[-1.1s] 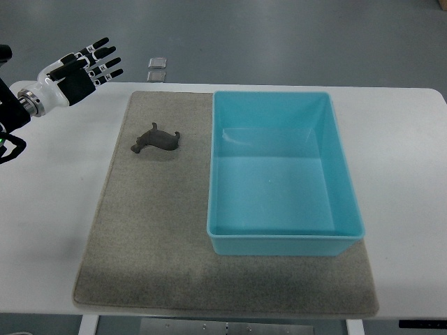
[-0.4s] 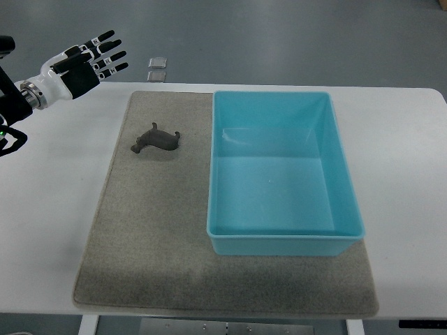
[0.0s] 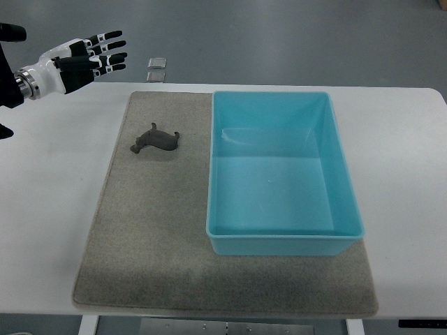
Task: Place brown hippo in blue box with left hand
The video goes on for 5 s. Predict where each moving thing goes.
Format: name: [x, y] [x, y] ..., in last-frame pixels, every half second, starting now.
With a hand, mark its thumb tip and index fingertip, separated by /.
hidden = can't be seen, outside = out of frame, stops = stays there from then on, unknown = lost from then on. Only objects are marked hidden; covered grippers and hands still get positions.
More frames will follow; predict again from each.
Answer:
brown toy hippo: [158, 140] [158, 140] [158, 140] [158, 140] [158, 140] [158, 140] [156, 135] [155, 126] [147, 78] [191, 82] [256, 125]
black and white robot hand: [124, 59]/[122, 33] [132, 102]/[141, 55] [133, 138]/[153, 89] [141, 145]/[164, 99] [149, 152]/[174, 109] [152, 152]/[173, 127] [154, 143]/[169, 127] [154, 134]/[168, 119] [145, 88]/[161, 71] [188, 91]/[209, 77] [250, 133]/[274, 121]

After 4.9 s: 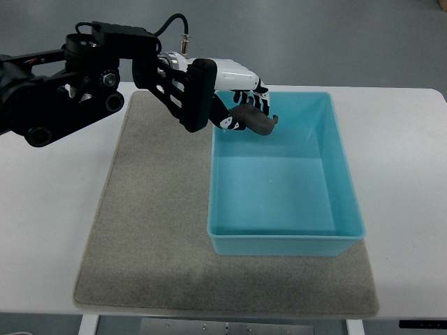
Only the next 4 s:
brown toy hippo: [250, 119] [273, 145] [269, 166] [270, 175] stops
black and white robot hand: [244, 127]/[268, 114] [267, 153]/[290, 141] [266, 160]/[295, 130] [256, 124]/[283, 69] [222, 59]/[221, 12] [186, 60]/[186, 27] [160, 60]/[161, 38] [153, 61]/[154, 41] [152, 59]/[154, 39]

